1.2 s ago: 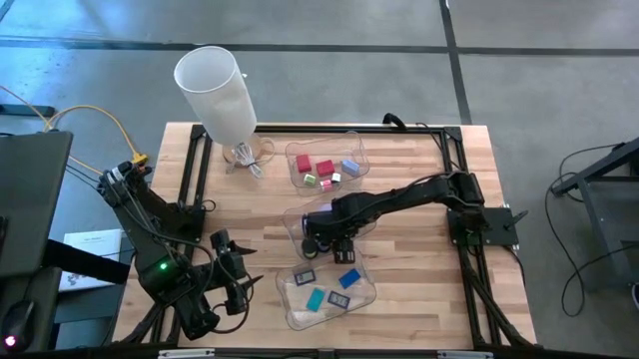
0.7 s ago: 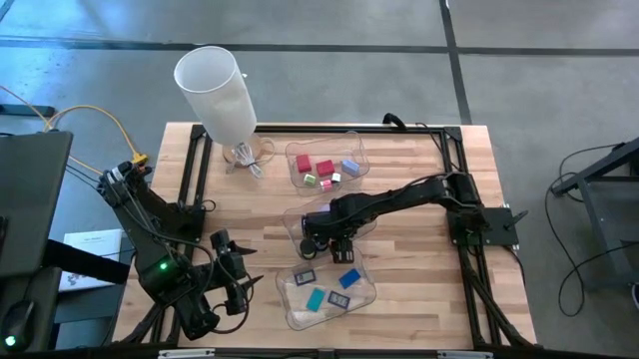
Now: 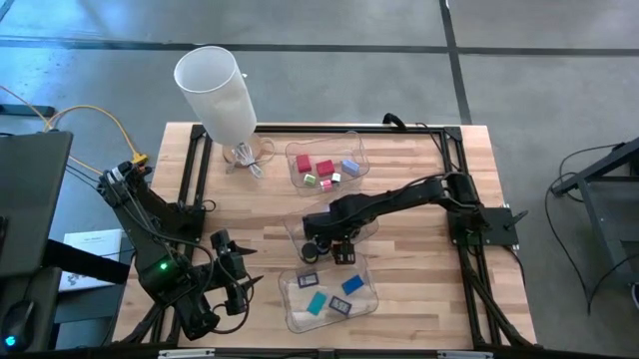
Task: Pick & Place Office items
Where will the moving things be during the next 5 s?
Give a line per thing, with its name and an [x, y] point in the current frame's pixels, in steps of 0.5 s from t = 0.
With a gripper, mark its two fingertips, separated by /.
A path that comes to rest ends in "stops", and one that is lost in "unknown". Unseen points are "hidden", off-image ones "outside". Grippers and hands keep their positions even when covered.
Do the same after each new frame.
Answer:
robot's left gripper: [257, 252]/[263, 275] [257, 252]/[263, 276] [258, 252]/[264, 275] [263, 247]/[268, 264] [266, 253]/[266, 253] [274, 225]/[274, 225] [268, 218]/[268, 218] [262, 222]/[262, 222] [260, 226]/[260, 226] [260, 230]/[260, 230] [254, 223]/[254, 223]
robot's right gripper: [341, 248]/[340, 232] [341, 246]/[340, 229] [349, 244]/[349, 227] [366, 252]/[366, 240] [383, 248]/[383, 248] [400, 238]/[400, 238] [406, 231]/[406, 231] [402, 227]/[402, 227] [398, 233]/[398, 233] stops

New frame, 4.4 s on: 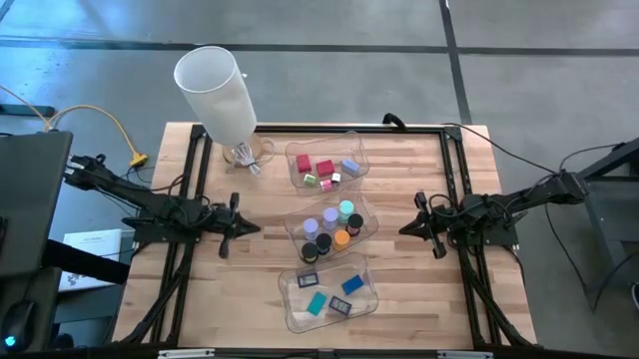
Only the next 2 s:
robot's right gripper: [398, 233]/[398, 233] [397, 232]/[397, 232] [396, 228]/[396, 228] [395, 217]/[395, 217] [395, 217]/[395, 217]

